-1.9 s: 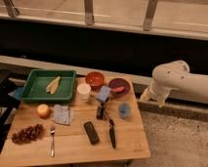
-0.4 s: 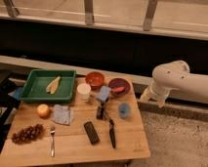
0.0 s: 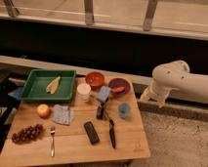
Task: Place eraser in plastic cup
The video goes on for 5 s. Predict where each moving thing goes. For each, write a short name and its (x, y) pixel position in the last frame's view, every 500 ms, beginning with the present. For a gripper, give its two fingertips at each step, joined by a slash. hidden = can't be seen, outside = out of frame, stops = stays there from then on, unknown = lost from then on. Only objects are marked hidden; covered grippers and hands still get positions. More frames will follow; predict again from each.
robot's right gripper: (143, 99)/(163, 105) (136, 100)/(156, 103) (118, 100)/(137, 97) (101, 106)/(119, 101) (90, 114)/(108, 107) (90, 115)/(108, 107) (85, 119)/(102, 111) (82, 123)/(99, 115) (81, 125)/(98, 118) stops

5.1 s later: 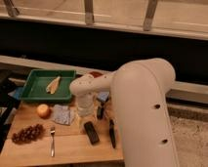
black eraser: (91, 133) (92, 133) (92, 133) (92, 133) (91, 131) (93, 122) (106, 111) (108, 109) (117, 101) (131, 96) (130, 97)
robot's right gripper: (81, 126)/(97, 119) (78, 127)/(94, 119) (81, 127)/(97, 120) (86, 126)/(96, 122) (89, 123)/(90, 122) (91, 113)/(93, 113) (109, 99)/(111, 99) (109, 99)/(111, 99) (119, 91)/(120, 91) (134, 86)/(135, 87) (134, 87)/(135, 87)

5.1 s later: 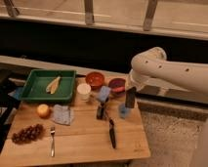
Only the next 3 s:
black eraser: (130, 97) (130, 100) (128, 101) (128, 101) (127, 103) (126, 105) (124, 106)
robot's right gripper: (134, 88)/(135, 88) (133, 91)/(134, 91) (132, 91)/(133, 91) (131, 91)/(133, 91) (131, 93)/(132, 93) (129, 95)/(130, 95) (123, 95)/(134, 97)

